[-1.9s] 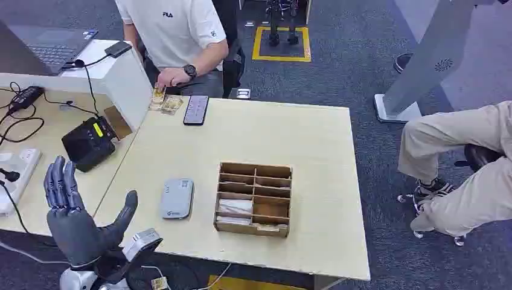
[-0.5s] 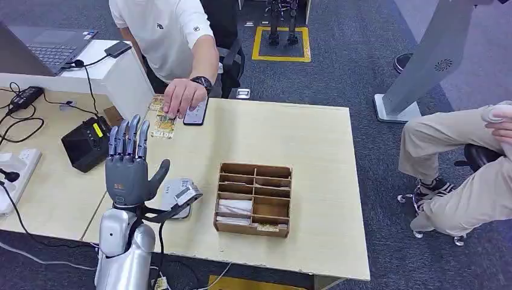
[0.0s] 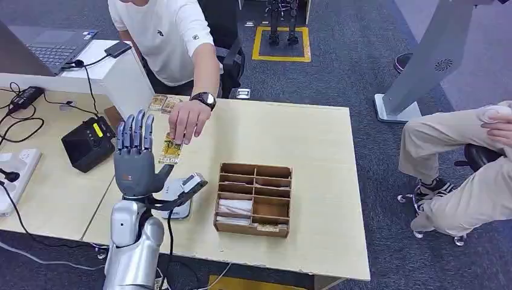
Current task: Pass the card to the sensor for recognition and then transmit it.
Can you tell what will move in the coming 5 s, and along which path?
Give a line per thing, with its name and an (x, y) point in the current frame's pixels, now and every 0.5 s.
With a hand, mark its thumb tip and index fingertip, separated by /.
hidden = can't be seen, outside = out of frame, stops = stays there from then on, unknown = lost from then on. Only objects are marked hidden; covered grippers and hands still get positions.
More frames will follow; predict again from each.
yellow printed card: (171, 148) (159, 144) (157, 149) (156, 154) (155, 170) (159, 185) (164, 193) (169, 196) (173, 198) (172, 187) (168, 157)
yellow printed card: (171, 105) (171, 105) (184, 107) (196, 109) (228, 180) (240, 222) (239, 227) stops
grey robot hand: (170, 164)/(150, 116) (163, 150)/(154, 142) (159, 153)/(153, 146) (154, 156)/(151, 151) (154, 171)/(150, 166) (158, 187)/(154, 181) (165, 196)/(161, 189) (171, 200)/(168, 192) (176, 202)/(172, 194) (174, 192)/(168, 184) (170, 161)/(158, 154)
human hand with wristwatch on the right: (172, 128)/(172, 139) (166, 128)/(168, 140) (181, 112)/(183, 122) (197, 96)/(197, 104) (221, 168)/(222, 177) (230, 214)/(231, 230) (207, 174)/(203, 187) (203, 131)/(200, 138) (207, 111)/(207, 119) (194, 97)/(192, 105) (181, 93)/(178, 100)
human hand with white controller: (490, 116)/(482, 126) (492, 119)/(484, 128) (489, 139)/(481, 147) (485, 159)/(479, 166) (480, 170)/(475, 176) (477, 175)/(473, 181) (477, 176)/(472, 182) (476, 175)/(472, 182) (487, 159)/(475, 169) (496, 121)/(485, 130) (492, 81)/(485, 88)

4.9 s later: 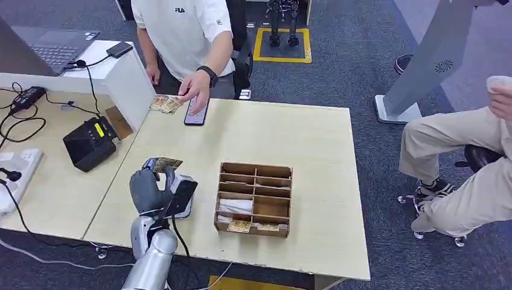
yellow printed card: (167, 164) (172, 128) (178, 97) (182, 92) (169, 109) stops
grey robot hand: (169, 167)/(158, 161) (173, 134)/(161, 124) (179, 108)/(164, 91) (191, 117)/(162, 82) (199, 150)/(160, 107) (230, 207)/(210, 147) (244, 229)/(237, 171) (256, 242)/(267, 190) (258, 240)/(280, 198) (256, 230)/(279, 191) (256, 228)/(277, 191)
human hand with wristwatch on the right: (180, 93)/(177, 100) (184, 93)/(184, 101) (188, 92)/(190, 100) (188, 83)/(189, 89) (189, 90)/(186, 97) (198, 105)/(197, 116) (198, 107)/(197, 119) stops
human hand with white controller: (495, 83)/(489, 91) (481, 70)/(471, 75) (477, 60)/(466, 66) (509, 68)/(504, 75) outside outside outside outside outside outside outside

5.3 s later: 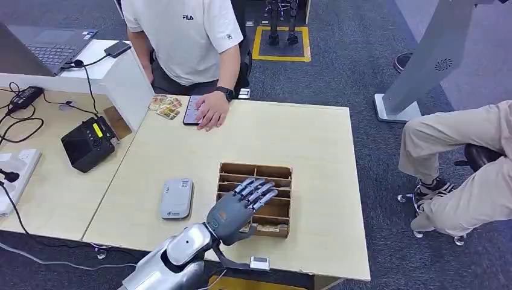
yellow printed card: (239, 227) (239, 227) (238, 225) (236, 224) (235, 222) (235, 220) (233, 214) (232, 215) (230, 218) stops
grey robot hand: (255, 228)/(277, 192) (251, 230)/(272, 191) (243, 230)/(261, 187) (238, 227)/(252, 185) (234, 222)/(244, 186) (237, 212)/(240, 198) (231, 206)/(236, 194) (229, 211)/(235, 191) (229, 218)/(236, 188) (229, 224)/(237, 185) (228, 224)/(239, 187)
human hand with wristwatch on the right: (197, 106)/(196, 120) (197, 106)/(196, 120) (197, 106)/(196, 120) (197, 106)/(196, 120) (197, 106)/(196, 120) (198, 106)/(196, 121) (198, 106)/(196, 121) (198, 107)/(196, 121) (198, 107)/(197, 121) (200, 112)/(200, 125) (212, 141)/(217, 148)

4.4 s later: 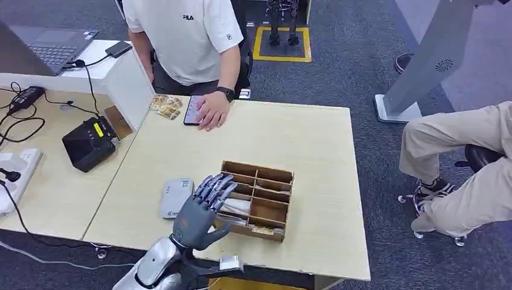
yellow printed card: (229, 220) (230, 220) (232, 220) (232, 217) (231, 216) (229, 218) (227, 214) (224, 192) (216, 145) (210, 99) (212, 93)
grey robot hand: (229, 224)/(236, 185) (228, 224)/(239, 187) (227, 224)/(242, 189) (226, 221)/(237, 197) (225, 220)/(235, 196) (225, 218)/(231, 203) (223, 212)/(226, 204) (216, 192)/(217, 185) (209, 148)/(208, 140) (207, 104)/(203, 94) (209, 100)/(200, 80)
human hand with wristwatch on the right: (198, 107)/(197, 121) (209, 135)/(214, 143) (221, 164)/(230, 166) (220, 163)/(230, 167) (221, 163)/(230, 167) (223, 159)/(231, 164) (224, 150)/(232, 157) (222, 121)/(233, 134) (217, 103)/(225, 121) (216, 94)/(215, 108) (206, 88)/(204, 96)

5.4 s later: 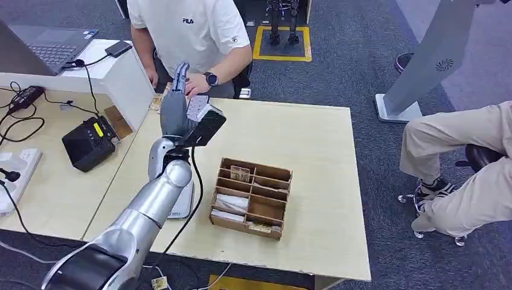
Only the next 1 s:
grey robot hand: (205, 106)/(186, 64) (188, 145)/(141, 105) (175, 175)/(112, 137)
human hand with wristwatch on the right: (178, 85)/(176, 93) (170, 98)/(171, 110) (166, 101)/(169, 115)

